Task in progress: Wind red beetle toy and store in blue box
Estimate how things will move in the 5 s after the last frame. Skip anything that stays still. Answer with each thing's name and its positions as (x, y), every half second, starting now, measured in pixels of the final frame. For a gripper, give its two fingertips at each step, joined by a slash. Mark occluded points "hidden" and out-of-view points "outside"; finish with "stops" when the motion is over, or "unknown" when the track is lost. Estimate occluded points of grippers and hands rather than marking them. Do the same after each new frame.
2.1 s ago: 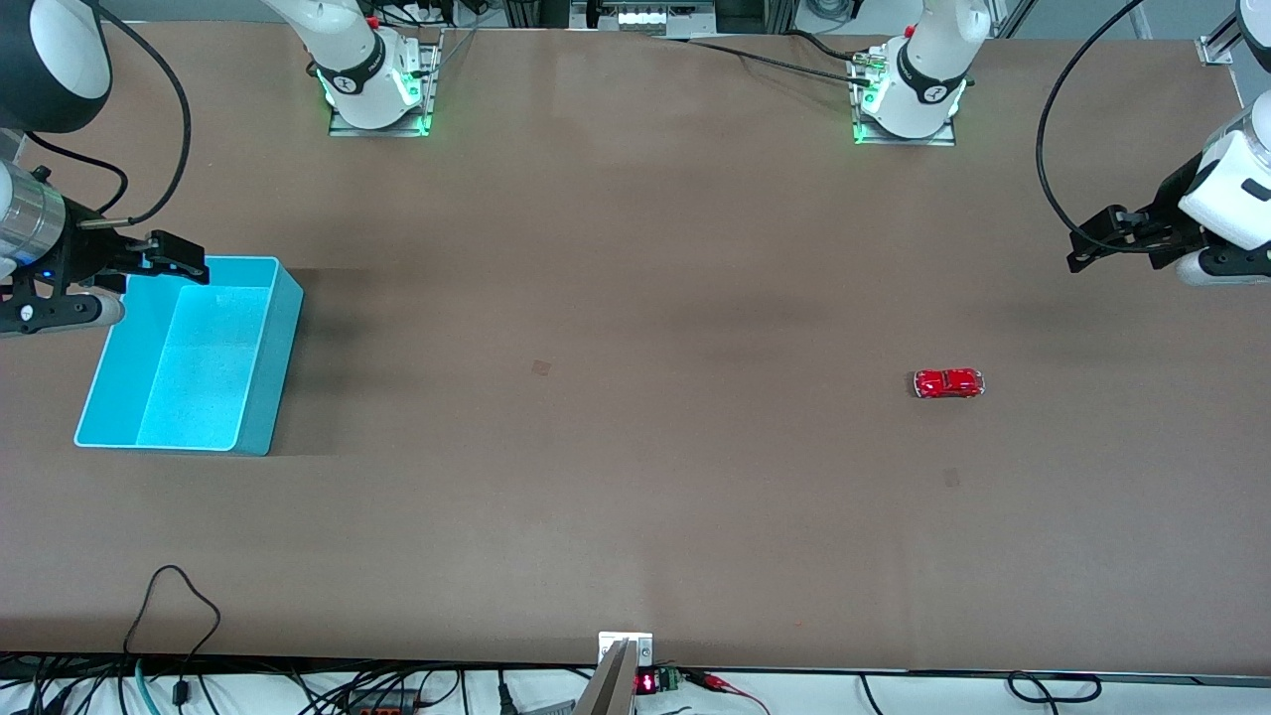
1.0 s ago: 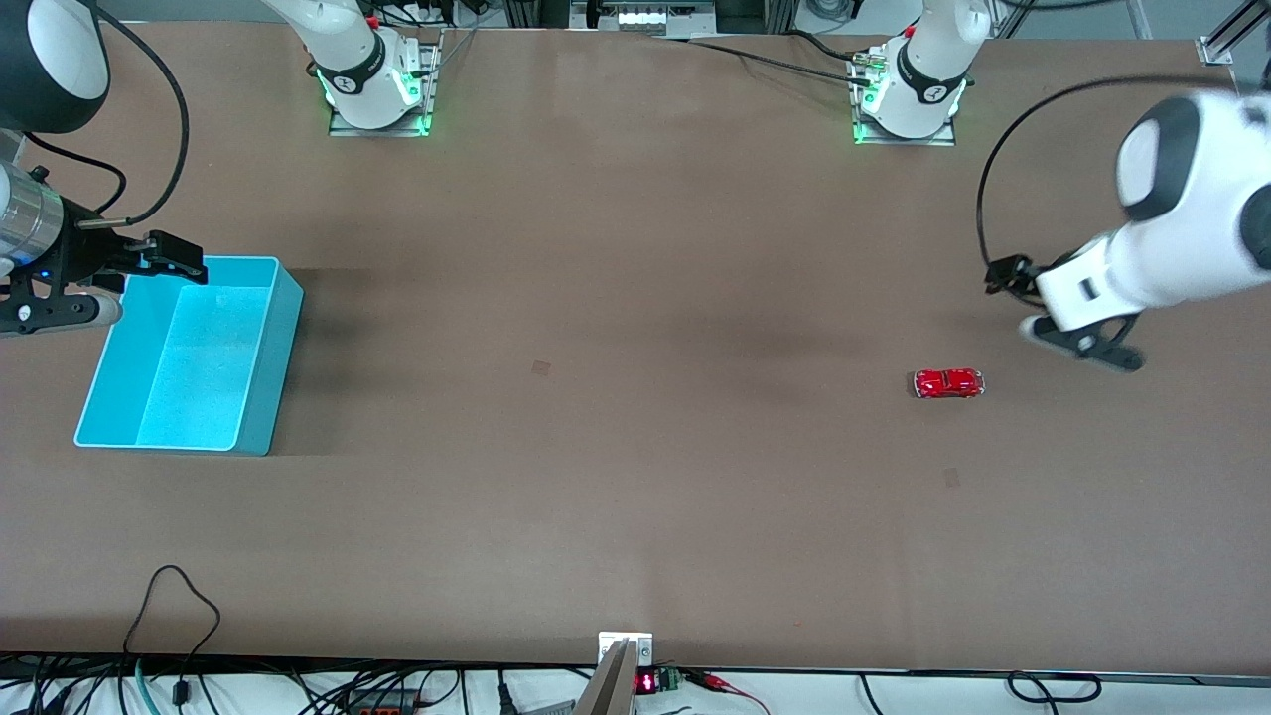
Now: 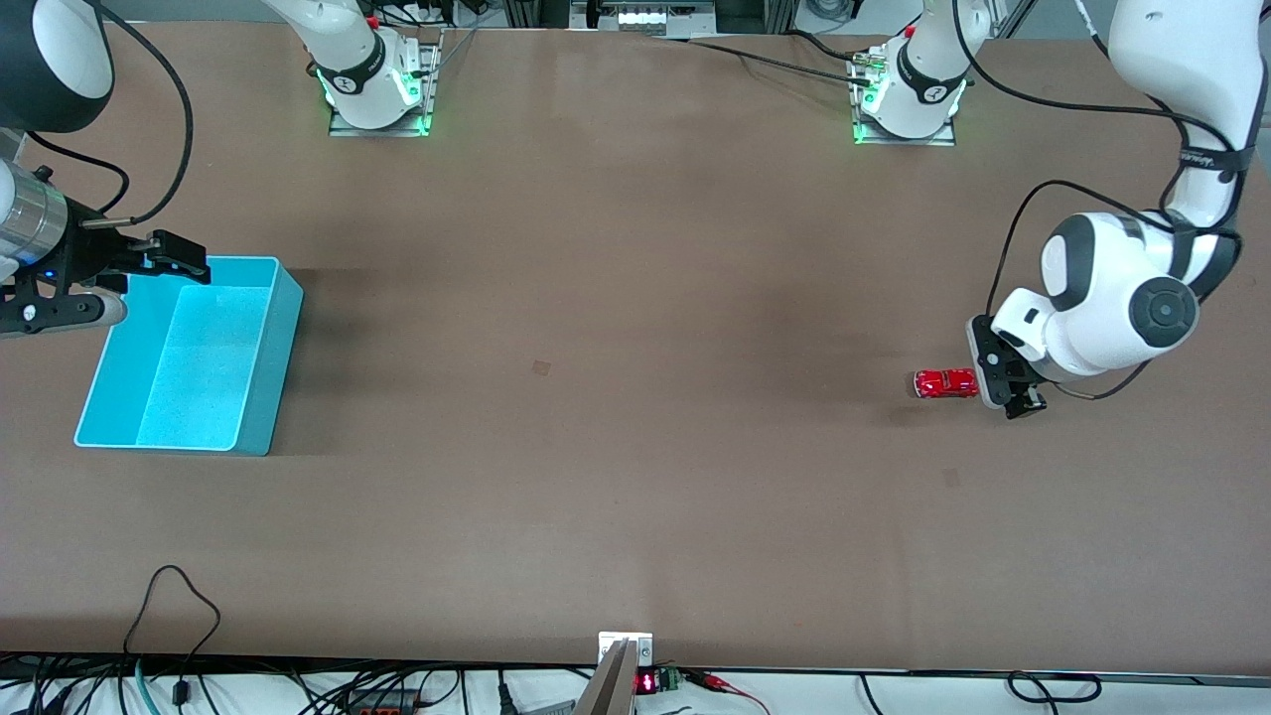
red beetle toy car: (947, 383) (947, 383) (947, 383) (947, 383) (949, 381) (963, 381) (987, 381) (1004, 380) (945, 385) (763, 404) (606, 418)
robot's left gripper: (979, 347)/(993, 400) (959, 353)/(972, 403) (954, 353)/(963, 402) (953, 362)/(960, 397) (955, 369)/(959, 393) (955, 369)/(958, 393) (995, 371)/(998, 394) (1020, 351)/(1026, 392) (1039, 327)/(1035, 387) (953, 315)/(951, 378) (885, 338)/(921, 395)
robot's right gripper: (128, 285)/(203, 277) (129, 285)/(204, 277) (131, 285)/(206, 276) (127, 285)/(202, 276) (126, 285)/(201, 276) (126, 285)/(201, 276) (126, 285)/(201, 276) (127, 285)/(202, 276) (130, 288)/(205, 280) (146, 301)/(219, 291) (180, 330)/(243, 302)

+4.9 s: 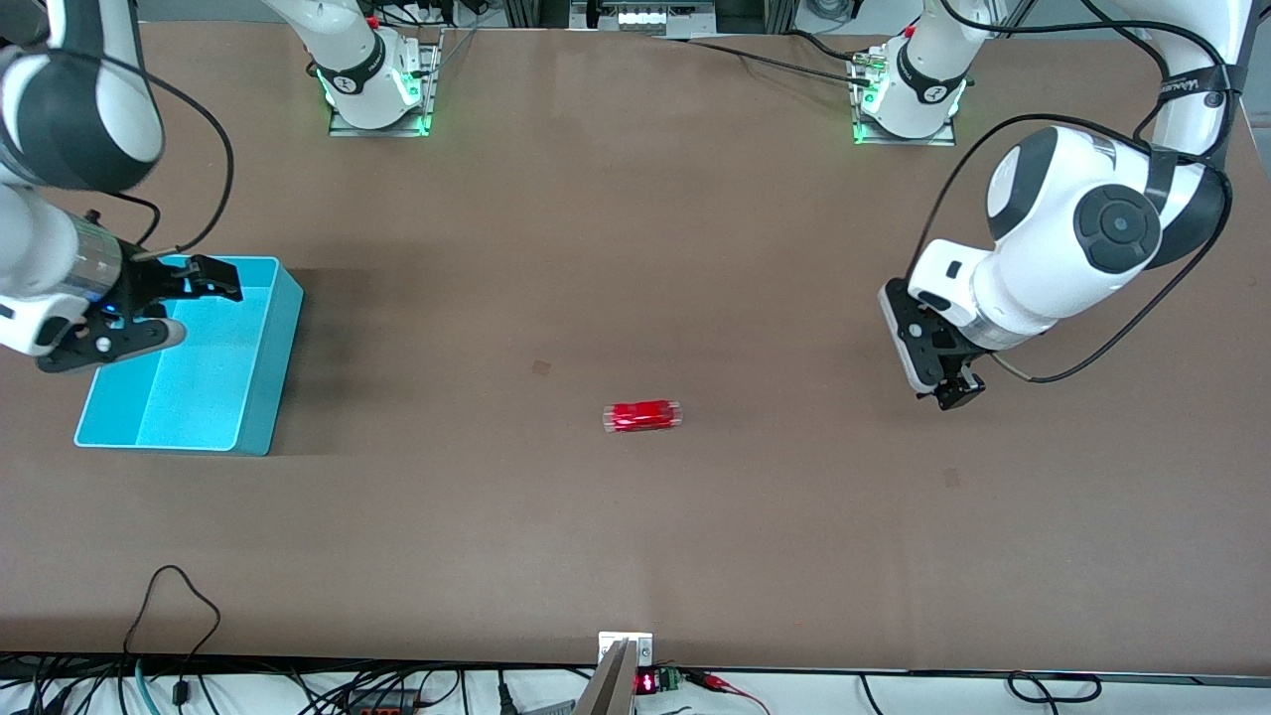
red beetle toy car: (641, 415) (516, 425) (457, 429) (453, 430) (451, 431) (452, 431) (453, 431) (439, 441) (199, 405) (180, 370) (181, 358)
robot's left gripper: (897, 332)/(922, 392) (883, 351)/(940, 395) (956, 374)/(1027, 396) (1030, 318)/(1105, 321) (1057, 302)/(1132, 302) (1075, 294)/(1150, 292) (1087, 282)/(1166, 281) stops
robot's right gripper: (168, 315)/(235, 295) (213, 358)/(256, 311) (300, 386)/(326, 334) (394, 415)/(414, 364) (443, 435)/(460, 385) (451, 443)/(464, 394) (450, 450)/(458, 409) (431, 452)/(441, 426) (190, 407)/(221, 390) (132, 353)/(163, 353) (190, 355)/(217, 358)

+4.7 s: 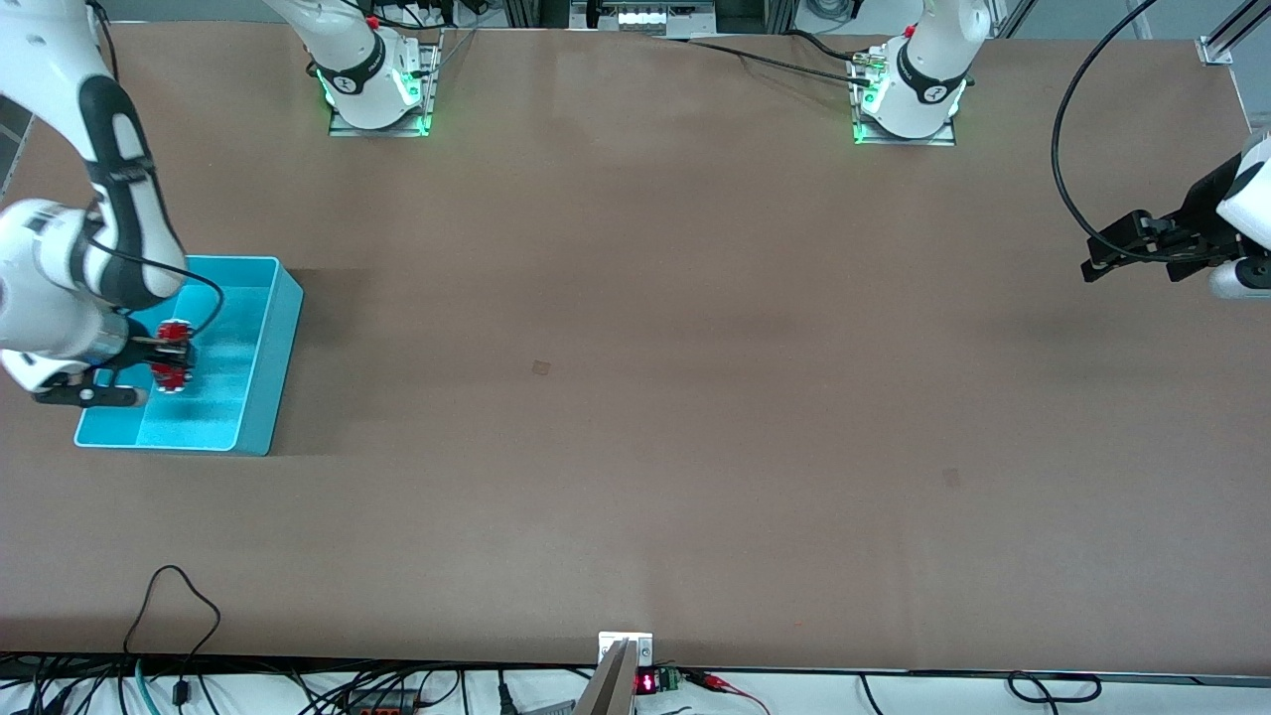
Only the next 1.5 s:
red beetle toy car: (173, 355) (188, 360) (203, 365) (216, 369)
robot's right gripper: (161, 359)/(190, 361) (195, 359)/(224, 362) (133, 352)/(198, 354) (41, 275)/(119, 278)

